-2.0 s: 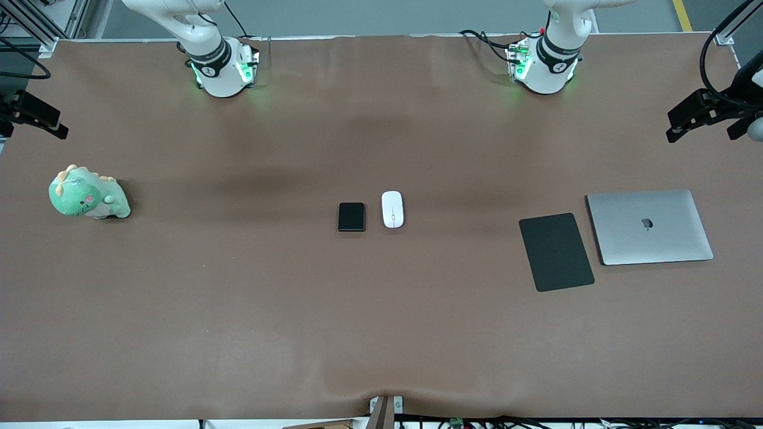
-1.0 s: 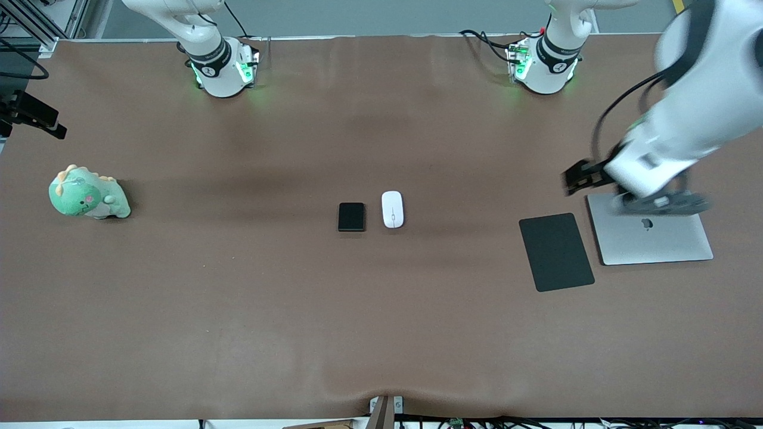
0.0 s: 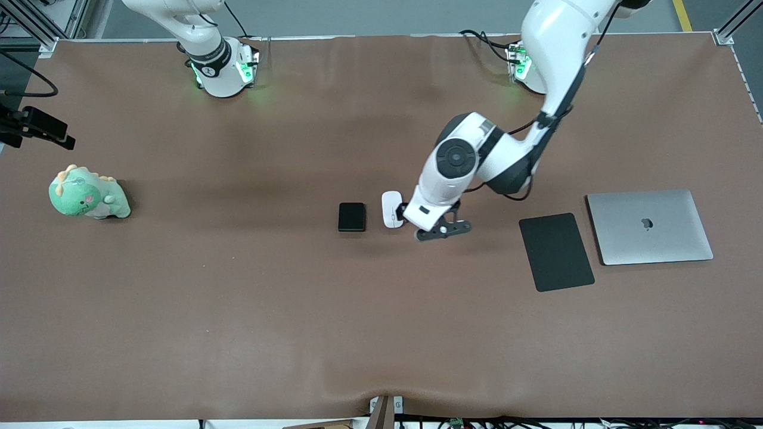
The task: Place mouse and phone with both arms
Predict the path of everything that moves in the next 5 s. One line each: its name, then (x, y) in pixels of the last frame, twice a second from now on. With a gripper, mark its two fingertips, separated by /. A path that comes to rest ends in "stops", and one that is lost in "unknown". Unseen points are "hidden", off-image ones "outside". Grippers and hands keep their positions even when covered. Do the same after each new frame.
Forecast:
white computer mouse: (392, 209) hidden hidden hidden hidden (521, 250) (531, 251) (542, 251) (553, 251) stops
robot's left gripper: (406, 218)/(438, 212) (383, 212)/(413, 207) (376, 210)/(405, 205) (385, 214)/(403, 211) (431, 242)/(451, 237) (505, 262)/(524, 256) (541, 258)/(561, 254) (545, 257)/(567, 252) (548, 264)/(579, 257) (603, 250)/(646, 240) (643, 198)/(697, 192)
robot's right gripper: (24, 144)/(73, 146) (42, 161)/(88, 162) (72, 186)/(115, 186) (129, 202)/(170, 198) (180, 206)/(221, 205) (220, 212)/(258, 210) (265, 220)/(301, 218) (302, 222)/(336, 222) (321, 225)/(352, 225) (335, 219)/(364, 220) (341, 216)/(370, 216)

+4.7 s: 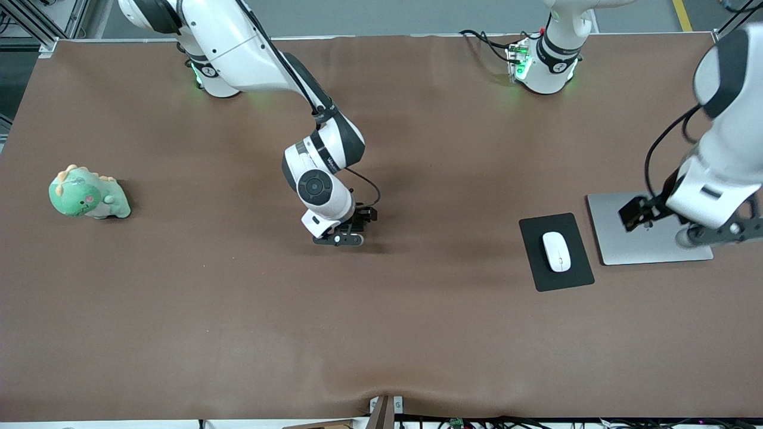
small black phone: (351, 217) (346, 220) (333, 224) (288, 231) (252, 232) (223, 226) (201, 219) (179, 212) (171, 208) stops
robot's left gripper: (629, 227)/(678, 220) (648, 181)/(703, 175) (651, 160)/(705, 156) (644, 153)/(697, 149) (645, 152)/(697, 148) (649, 150)/(702, 146) (649, 149)/(702, 145) (651, 149)/(704, 145) (665, 148)/(718, 143) stops
robot's right gripper: (339, 217)/(369, 218) (343, 217)/(367, 217) (322, 223)/(346, 226) (275, 230)/(300, 235) (242, 229)/(266, 236) (204, 223)/(229, 228) (173, 216)/(197, 219) (164, 212)/(187, 213) (159, 206)/(181, 206) (154, 208)/(181, 208) (119, 239)/(151, 238)

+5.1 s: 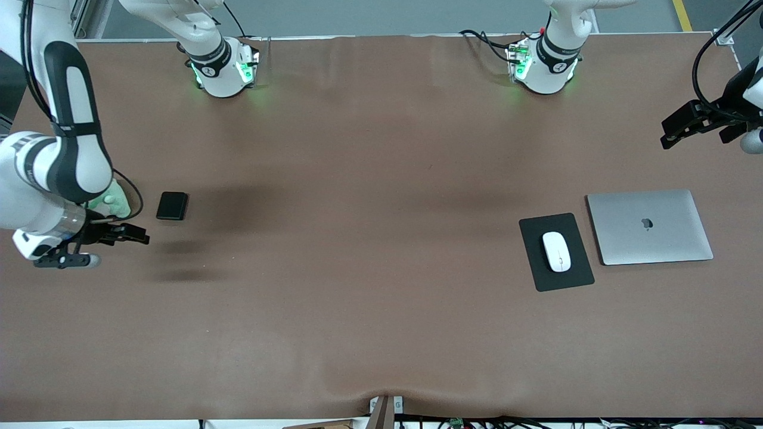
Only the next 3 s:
robot's left gripper: (666, 144)/(720, 139) (660, 135)/(712, 130) (659, 120)/(711, 115) (656, 119)/(707, 114) (654, 122)/(704, 117) (658, 127)/(708, 122) (658, 132)/(709, 127)
robot's right gripper: (114, 243)/(146, 241) (70, 250)/(107, 246) (31, 245)/(70, 242) outside/(37, 186) outside/(25, 141) outside/(43, 125) outside/(49, 126)

